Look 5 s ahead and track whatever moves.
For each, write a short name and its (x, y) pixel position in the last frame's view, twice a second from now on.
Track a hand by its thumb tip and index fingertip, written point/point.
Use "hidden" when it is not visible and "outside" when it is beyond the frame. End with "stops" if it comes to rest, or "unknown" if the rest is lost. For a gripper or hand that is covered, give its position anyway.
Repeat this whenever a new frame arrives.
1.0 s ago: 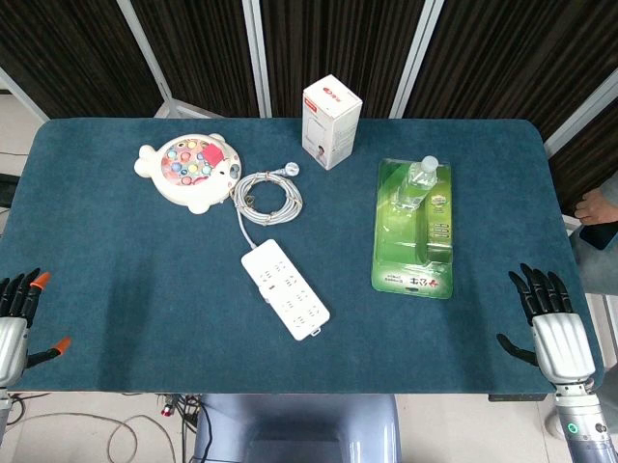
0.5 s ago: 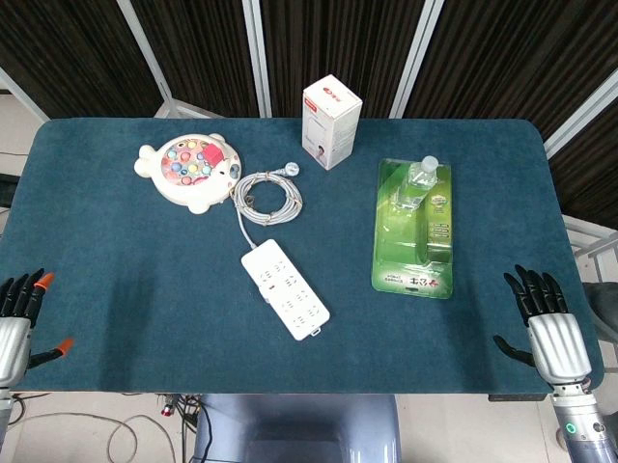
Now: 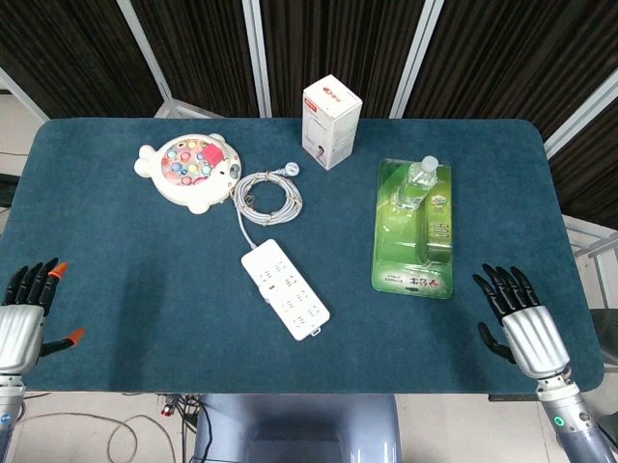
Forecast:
left robot hand: (83, 330)/(67, 264) (135, 309)/(134, 240) (188, 300)/(204, 233) (226, 302)/(251, 240) (244, 303)/(274, 247) (251, 303)/(283, 254) (255, 304)/(284, 265) (260, 307)/(288, 275) (263, 307)/(286, 280) (264, 302)/(285, 279) (266, 300)/(286, 277)
right robot hand: (480, 324)/(473, 276) (421, 342)/(394, 299) (372, 355)/(335, 319) (343, 358)/(304, 325) (330, 357)/(291, 326) (327, 358)/(289, 327) (329, 358)/(292, 325) (331, 358)/(294, 324) stops

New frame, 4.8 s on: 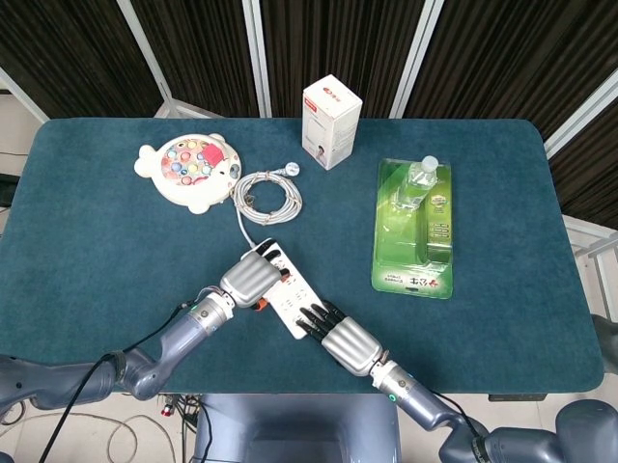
white charger plug: (270, 289) (272, 288) (272, 287) (273, 285) (273, 284) (273, 286) (274, 286) (277, 286) (270, 275) (232, 255) (190, 257)
left robot hand: (266, 301)/(286, 278) (267, 299)/(287, 275) (267, 298)/(288, 273) (267, 297)/(287, 272) (267, 297)/(287, 271) (269, 300)/(288, 274) (269, 300)/(289, 273) (271, 299)/(293, 271) (268, 289)/(287, 259) (227, 271)/(245, 240) (186, 273)/(199, 232)
right robot hand: (334, 357)/(296, 322) (335, 357)/(297, 322) (335, 357)/(297, 321) (335, 357)/(296, 321) (333, 357)/(295, 321) (331, 358)/(295, 322) (330, 358)/(294, 322) (329, 360)/(291, 326) (328, 358)/(291, 323) (331, 328)/(302, 291) (368, 313)/(341, 266)

